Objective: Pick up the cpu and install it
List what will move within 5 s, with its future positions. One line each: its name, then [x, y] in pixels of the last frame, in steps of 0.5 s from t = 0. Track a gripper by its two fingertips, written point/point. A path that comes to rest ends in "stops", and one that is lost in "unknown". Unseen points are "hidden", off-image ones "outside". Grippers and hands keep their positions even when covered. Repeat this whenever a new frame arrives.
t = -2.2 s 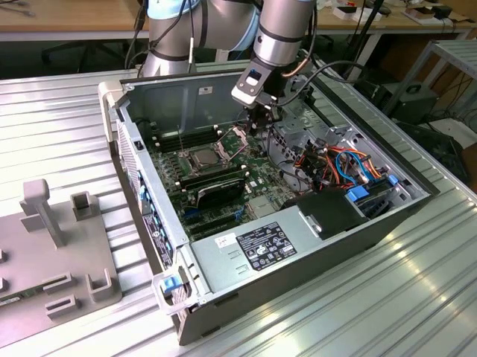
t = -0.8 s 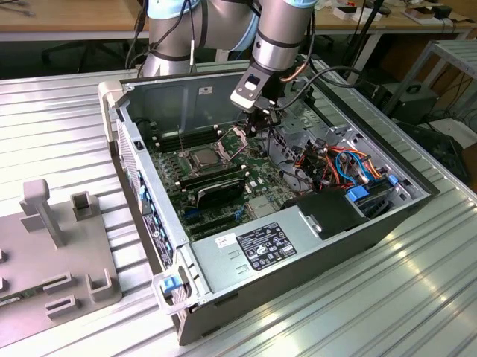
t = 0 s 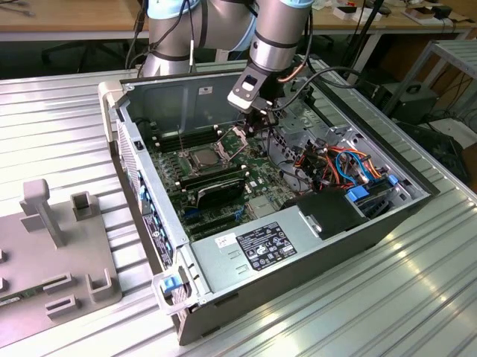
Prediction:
metal CPU socket retention frame: [232, 144] [231, 143] [229, 143] [228, 143] [221, 146] [213, 151] [206, 155] stops
gripper: [250, 135]/[250, 134] [248, 135]/[247, 135] [245, 135]/[245, 134] [240, 135]/[240, 135] [235, 135]/[235, 135] [229, 135]/[229, 135] [222, 136]/[221, 136] [220, 136]/[220, 136] [219, 137]/[219, 136] [217, 139]/[217, 139] [214, 140]/[214, 139]

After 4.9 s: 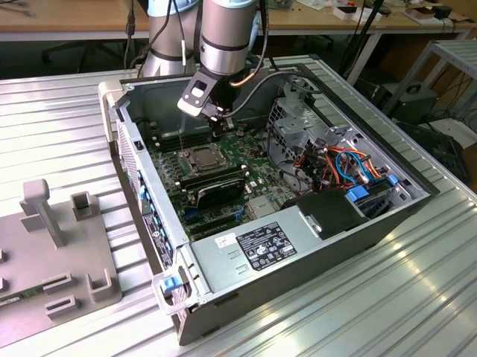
gripper: [215, 140]/[215, 139] [210, 141]/[210, 141] [207, 142]/[206, 142] [205, 142]/[205, 142] stops

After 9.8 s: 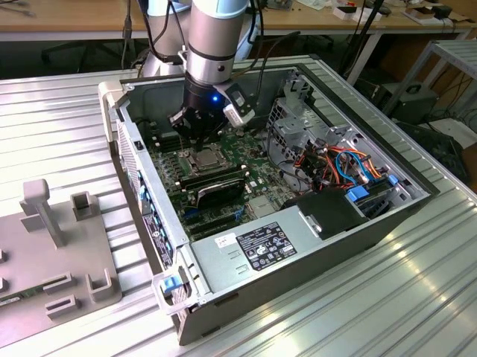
gripper: [198, 148]/[198, 148] [196, 150]/[195, 150] [196, 153]/[195, 153] [197, 154]/[196, 154] [197, 155]/[196, 155] [196, 157]/[196, 157] stops

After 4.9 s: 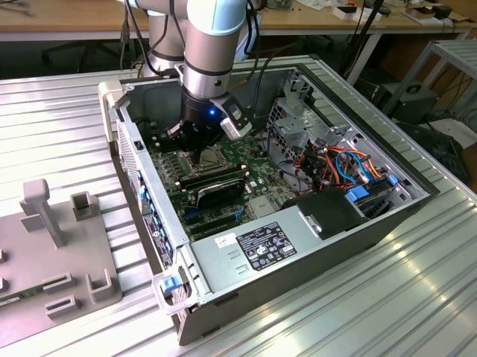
gripper: [196, 159]/[195, 159] [196, 159]/[195, 160] [196, 158]/[196, 159] [196, 155]/[196, 155] [197, 150]/[197, 150] [198, 144]/[198, 144] [199, 140]/[198, 140] stops

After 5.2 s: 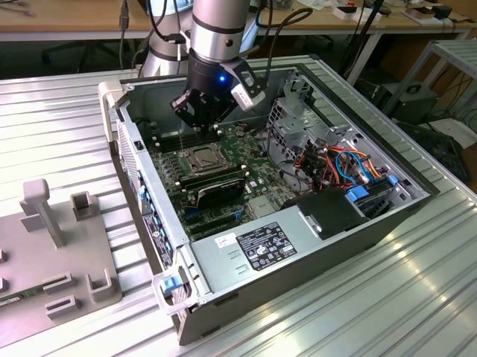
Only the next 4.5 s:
gripper: [203, 137]/[202, 137] [209, 136]/[208, 136] [210, 136]/[210, 136] [210, 136]/[210, 136] [210, 136]/[209, 136] [207, 137]/[206, 137] [200, 138]/[199, 138] [188, 141]/[187, 141] [182, 143]/[181, 143] [180, 142]/[180, 142]

